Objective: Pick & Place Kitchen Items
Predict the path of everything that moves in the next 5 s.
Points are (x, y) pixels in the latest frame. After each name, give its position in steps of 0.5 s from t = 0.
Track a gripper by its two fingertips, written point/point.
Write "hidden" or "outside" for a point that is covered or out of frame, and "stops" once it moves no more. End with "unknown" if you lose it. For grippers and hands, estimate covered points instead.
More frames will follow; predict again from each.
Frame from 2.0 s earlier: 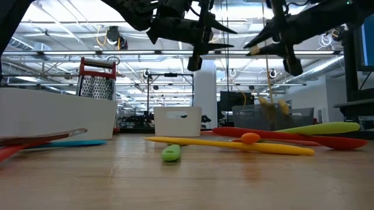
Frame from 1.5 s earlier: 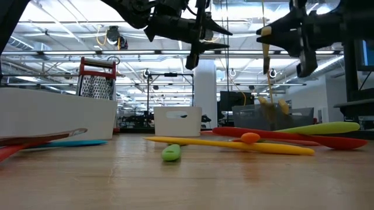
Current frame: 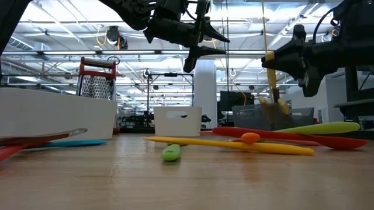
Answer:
light wooden-handled utensil: (272, 80) (273, 90) (273, 108) (273, 112) stops
robot's left gripper: (226, 51)/(229, 41) (226, 51)/(229, 41) (226, 51)/(229, 40) (236, 37)/(239, 25) (207, 33)/(215, 20) (151, 49)/(164, 38) (111, 46)/(103, 36) (112, 51)/(93, 51) (84, 83)/(59, 84) (95, 86)/(71, 89) (101, 91)/(80, 91)
robot's right gripper: (263, 64)/(263, 68) (262, 61)/(263, 69) (262, 36)/(261, 46) (271, 11)/(268, 19) outside outside stops

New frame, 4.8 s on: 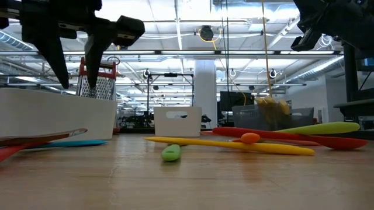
dark brown wooden spoon: (32, 139) (32, 139) (32, 139) (32, 139) (32, 139) (37, 139) (40, 139) (36, 140) (30, 141) (40, 137) (48, 131)
robot's left gripper: (93, 88)/(70, 89) (92, 99)/(69, 99) (80, 124)/(59, 125) (84, 122)/(61, 124) (74, 130)/(51, 132) (80, 130)/(58, 132) (80, 129)/(58, 132) (84, 149)/(65, 151) (82, 150)/(77, 150) (105, 137)/(101, 138) (103, 136)/(99, 137)

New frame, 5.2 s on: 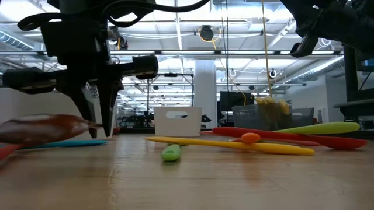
dark brown wooden spoon: (50, 129) (59, 127) (120, 105) (192, 44) (210, 17) (221, 2) hidden hidden hidden hidden hidden
robot's left gripper: (104, 135)/(99, 136) (104, 135)/(100, 136) (115, 129)/(111, 130) (156, 88)/(153, 88) (215, 25)/(215, 23) outside outside outside outside outside outside

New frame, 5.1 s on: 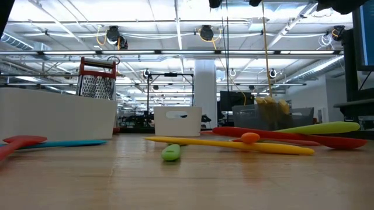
dark brown wooden spoon: hidden hidden hidden hidden hidden hidden (234, 16) (227, 17) (202, 31) (181, 57) (180, 84)
robot's left gripper: outside outside outside outside outside outside (232, 33)/(242, 8) (191, 21)/(199, 5) (168, 23)/(173, 10) (150, 30)/(152, 16) (148, 36)/(149, 22)
robot's right gripper: outside outside outside outside outside outside (231, 0)/(230, 2) (226, 18)/(226, 20) (196, 18)/(196, 20) (178, 51)/(178, 53) (177, 81)/(178, 82)

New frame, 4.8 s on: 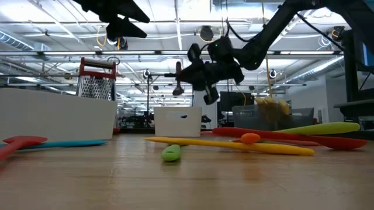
dark brown wooden spoon: (178, 80) (182, 89) (183, 95) (182, 97) (183, 101) (182, 105) (176, 107) (174, 110) (174, 113) stops
robot's left gripper: (148, 36)/(149, 22) (148, 35)/(149, 22) (151, 30)/(152, 19) (152, 30)/(152, 19) (152, 30)/(152, 19) (152, 28)/(151, 16) (152, 28)/(151, 15) (152, 28)/(151, 14) (152, 26)/(150, 10) (151, 26)/(148, 9) (150, 25)/(148, 5)
robot's right gripper: (176, 73)/(177, 74) (180, 86)/(181, 87) (181, 86)/(182, 88) (181, 85)/(182, 87) (181, 88)/(183, 92) (181, 90)/(184, 97) (177, 84)/(180, 92) (176, 84)/(180, 92) (177, 83)/(181, 91) (179, 47)/(181, 57) (205, 8)/(206, 23)

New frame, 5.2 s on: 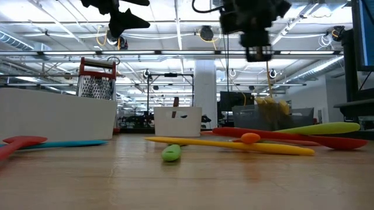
lime green silicone utensil: (310, 130) (310, 130) (310, 130) (310, 130) (310, 130) (310, 130) (310, 130) (310, 130) (309, 131) (301, 124) (285, 110)
robot's left gripper: (150, 25)/(149, 5) (150, 27)/(149, 6) (150, 27)/(148, 7) (149, 29)/(147, 9) (146, 16)/outside (119, 10)/outside (105, 20)/outside (107, 29)/(93, 8) stops
robot's right gripper: (236, 25)/(239, 40) (293, 55)/(296, 64) (337, 85)/(338, 91) (354, 100)/(355, 106) (324, 95)/(331, 103) (299, 88)/(309, 97) (293, 102)/(305, 109) (286, 115)/(298, 122) (287, 136)/(300, 140) (286, 137)/(290, 138) (269, 99)/(272, 101)

